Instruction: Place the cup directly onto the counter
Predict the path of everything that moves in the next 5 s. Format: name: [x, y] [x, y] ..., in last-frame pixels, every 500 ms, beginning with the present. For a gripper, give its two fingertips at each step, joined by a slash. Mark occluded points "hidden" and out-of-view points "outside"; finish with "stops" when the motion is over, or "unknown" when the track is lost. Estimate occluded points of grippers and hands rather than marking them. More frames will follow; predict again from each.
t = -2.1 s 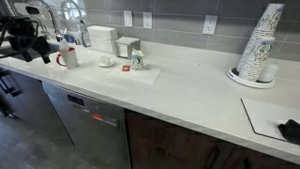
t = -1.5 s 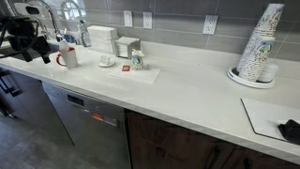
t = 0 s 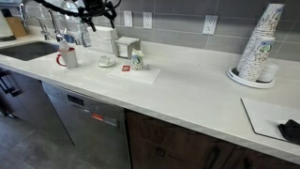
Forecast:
gripper: [114, 28]/[97, 31] [127, 29]/[110, 31] [126, 29]/[110, 30] [133, 31]/[117, 33] [140, 38]/[125, 40] [142, 45]/[127, 46] [143, 48]/[129, 50] [143, 51]/[129, 51] [143, 51]/[129, 52] [144, 53]/[131, 54] [143, 53]/[133, 54]

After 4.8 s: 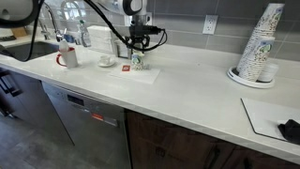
patterned paper cup: [137, 61] [138, 60] [139, 57] [145, 60] [151, 65] [151, 70] [150, 71] [152, 73] [154, 74] [156, 75] [157, 76]
gripper: [143, 53]/[133, 54] [143, 53]/[133, 54] [145, 49]/[135, 50] [151, 52]/[141, 51] [158, 57]/[147, 55] [157, 60]/[147, 58] [156, 62]/[147, 59] [159, 65]/[150, 61] [159, 66]/[151, 63] [161, 65]/[149, 60] [159, 56]/[147, 52]

